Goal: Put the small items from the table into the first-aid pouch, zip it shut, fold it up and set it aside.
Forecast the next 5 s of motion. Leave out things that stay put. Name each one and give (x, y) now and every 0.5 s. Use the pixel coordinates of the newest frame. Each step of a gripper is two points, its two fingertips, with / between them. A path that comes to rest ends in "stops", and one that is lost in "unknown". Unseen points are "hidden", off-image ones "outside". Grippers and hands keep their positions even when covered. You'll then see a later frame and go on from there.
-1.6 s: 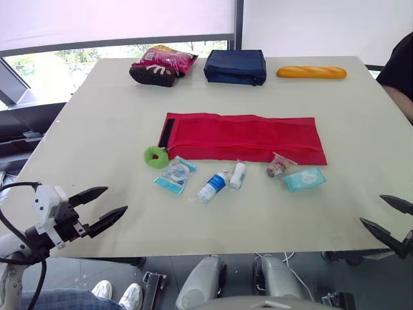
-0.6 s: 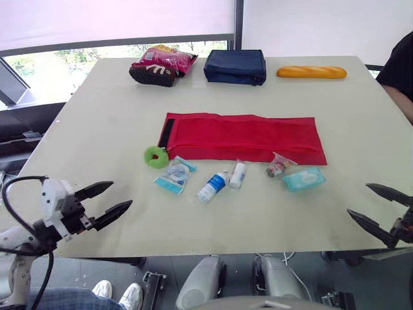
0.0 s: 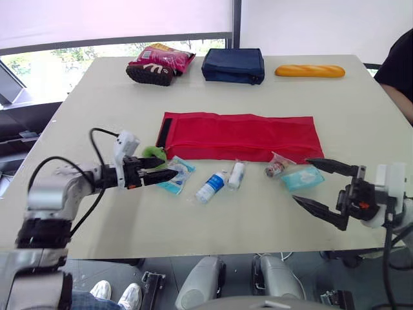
clear and blue flat packet: (174, 175) (177, 166) (180, 158) (184, 149) (239, 136) (244, 139) (245, 136) (245, 136) (258, 139) (275, 145) (282, 147)
left gripper: (165, 161)/(179, 172) (170, 156)/(179, 164) (174, 151)/(180, 156) (179, 147)/(180, 148) (233, 132)/(235, 134) (236, 134)/(238, 136) (238, 132)/(240, 133) (238, 132)/(239, 134) (213, 134)/(223, 140) (180, 124)/(196, 148) (170, 124)/(181, 148)
right gripper: (305, 160)/(292, 196) (296, 155)/(281, 190) (286, 150)/(270, 184) (277, 145)/(259, 178) (252, 142)/(227, 147) (244, 137)/(241, 139) (236, 135)/(233, 137) (245, 136)/(243, 138) (257, 141)/(255, 142) (273, 148)/(272, 150) (281, 149)/(279, 151)

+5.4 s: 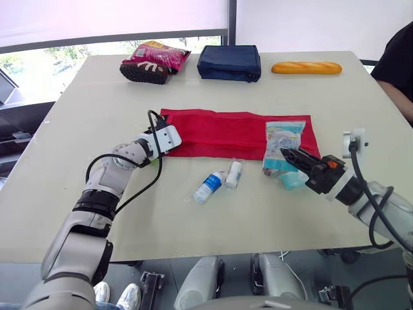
red first-aid pouch: (237, 134) (236, 137) (248, 146) (250, 145) (256, 143) (251, 136) (246, 130) (231, 120) (226, 127) (223, 132) (222, 132)
clear and blue flat packet: (283, 146) (281, 147) (239, 164) (218, 173) (206, 178) (205, 164) (203, 150) (201, 140) (189, 141) (177, 144) (177, 145)
large bandage roll with blue label: (208, 187) (208, 187) (209, 191) (208, 192) (207, 194) (206, 195) stops
small white bandage roll: (234, 175) (234, 175) (248, 187) (259, 196) (256, 194) (254, 193) stops
brown tape roll in clear wrapper: (274, 167) (274, 167) (277, 163) (282, 163) (276, 163) hidden hidden hidden hidden hidden hidden
teal wipes pack: (300, 178) (300, 178) (301, 176) (299, 176) hidden hidden hidden (294, 174) (297, 175) (292, 176) (292, 175)
green plush zipper ring: (150, 154) hidden (170, 187) (172, 184) (177, 181) (180, 178) (183, 176) (189, 174) (176, 175) (159, 176) (165, 178)
left gripper: (169, 134)/(176, 145) (172, 147)/(174, 151) (192, 164)/(193, 167) (195, 160)/(197, 161) (198, 156)/(199, 158) (201, 152)/(202, 155) (204, 149)/(205, 152) (206, 149)/(207, 151) (196, 150)/(197, 152) (183, 151)/(185, 154) (188, 153)/(189, 156)
right gripper: (282, 148)/(280, 150) (279, 149)/(277, 150) (238, 166)/(237, 168) (218, 174)/(217, 176) (206, 177)/(205, 180) (207, 162)/(205, 165) (208, 147)/(206, 150) (207, 138)/(205, 140) (206, 149)/(205, 152) (219, 142)/(217, 145) (209, 144)/(207, 147)

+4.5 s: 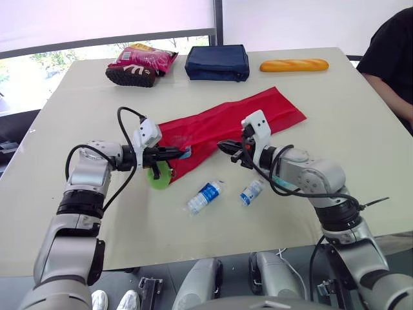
red first-aid pouch: (223, 132) (222, 132) (221, 131) (221, 132) (219, 138) (210, 145) (207, 144) (211, 143) (212, 143) (212, 142) (210, 138)
clear and blue flat packet: (177, 144) (177, 145) (178, 147) (177, 149) (170, 153) (146, 154) (143, 148) (147, 145) hidden hidden hidden
green plush zipper ring: (159, 176) (165, 178) (171, 181) (175, 185) (164, 190) (129, 191) (117, 181) (120, 178) hidden hidden hidden
left gripper: (183, 151)/(185, 154) (188, 153)/(189, 156) (192, 155)/(193, 158) (195, 158)/(196, 161) (186, 164)/(187, 168) (156, 165)/(155, 173) (134, 139)/(143, 165) (148, 140)/(148, 168) (206, 132)/(209, 158) (203, 134)/(205, 155) (202, 145)/(203, 148)
right gripper: (219, 142)/(217, 145) (209, 144)/(207, 147) (200, 146)/(198, 148) (193, 149)/(191, 151) (210, 153)/(208, 155) (277, 146)/(276, 148) (298, 148)/(281, 176) (297, 145)/(280, 175) (299, 141)/(279, 169) (301, 143)/(279, 170) (299, 139)/(278, 168)

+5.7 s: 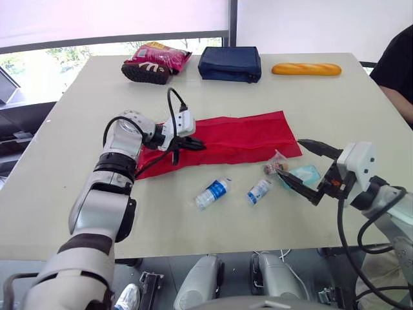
red first-aid pouch: (214, 142) (216, 144) (218, 146) (221, 147) (223, 147) (223, 147) (223, 147) (228, 147) (239, 147) (248, 147) (255, 147)
large bandage roll with blue label: (213, 193) (213, 193) (213, 193) (213, 193) (213, 194) (212, 196) (218, 185) (241, 170) (252, 160) (257, 156) (259, 152)
left gripper: (205, 144)/(206, 147) (207, 144)/(208, 147) (209, 147)/(210, 150) (211, 149)/(213, 152) (213, 150)/(215, 153) (212, 150)/(214, 153) (214, 150)/(215, 153) (220, 149)/(222, 151) (231, 149)/(233, 151) (244, 150)/(245, 152) (254, 150)/(255, 153)
right gripper: (297, 141)/(276, 170) (279, 149)/(265, 182) (277, 157)/(268, 193) (259, 164)/(256, 199) (224, 173)/(228, 203) (212, 187)/(216, 199) (219, 180)/(219, 189) (244, 168)/(242, 175) (256, 158)/(252, 164) (259, 153)/(255, 158) (260, 149)/(256, 154)

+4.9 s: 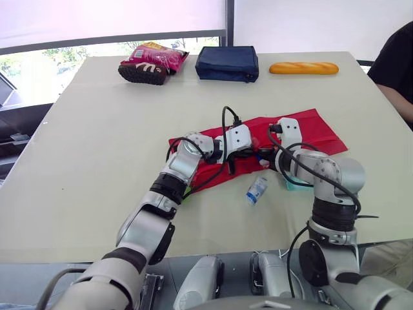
red first-aid pouch: (256, 147) (254, 146) (257, 146) (257, 146) (257, 146) (257, 146) (257, 146) (255, 145) (247, 143) (241, 142) (242, 141)
large bandage roll with blue label: (259, 152) (257, 149) (262, 148) (263, 148) (259, 142) (256, 137) (255, 136) (252, 135) (241, 134) (235, 133) (237, 132)
left gripper: (254, 150)/(256, 153) (252, 148)/(254, 150) (257, 149)/(259, 151) (256, 149)/(257, 152) (257, 150)/(258, 152) (258, 150)/(259, 152) (258, 150)/(259, 152) (253, 146)/(255, 149) (240, 145)/(241, 147) (231, 145)/(233, 147) (233, 144)/(235, 146)
right gripper: (261, 150)/(256, 154) (257, 146)/(254, 151) (250, 161)/(248, 163) (275, 155)/(273, 158) (267, 151)/(265, 154) (261, 148)/(259, 150) (260, 146)/(257, 149) (267, 149)/(265, 151) (337, 173)/(324, 189) (401, 209)/(391, 230) (372, 189)/(364, 221)

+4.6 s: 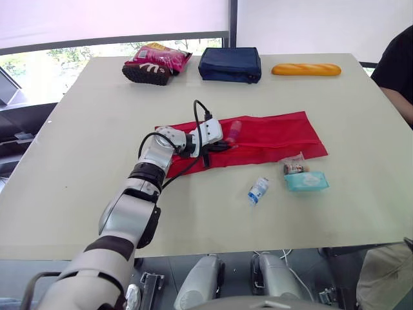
red first-aid pouch: (239, 142) (243, 141) (245, 140) (246, 140) (247, 140) (251, 141) (253, 142) (253, 143) stops
large bandage roll with blue label: (234, 133) (237, 131) (240, 131) (241, 131) (243, 131) (247, 132) stops
small white bandage roll: (258, 191) (260, 191) (262, 192) (263, 194) (265, 197) (264, 175) (264, 156) (264, 150) (262, 146) (260, 142) (259, 139)
left gripper: (230, 145)/(232, 147) (234, 143)/(236, 146) (237, 143)/(239, 146) (239, 144)/(240, 146) (241, 145)/(242, 147) (245, 145)/(247, 148) (249, 146)/(250, 148) (250, 146)/(251, 149) stops
right gripper: (412, 216)/(404, 238) (361, 182)/(354, 217) (326, 172)/(321, 206) (301, 179)/(300, 201) (275, 186)/(279, 197) (274, 175)/(273, 180) (273, 160)/(269, 164) (270, 154)/(266, 158) (267, 152)/(263, 155) (263, 150)/(261, 152) (261, 147)/(258, 149)

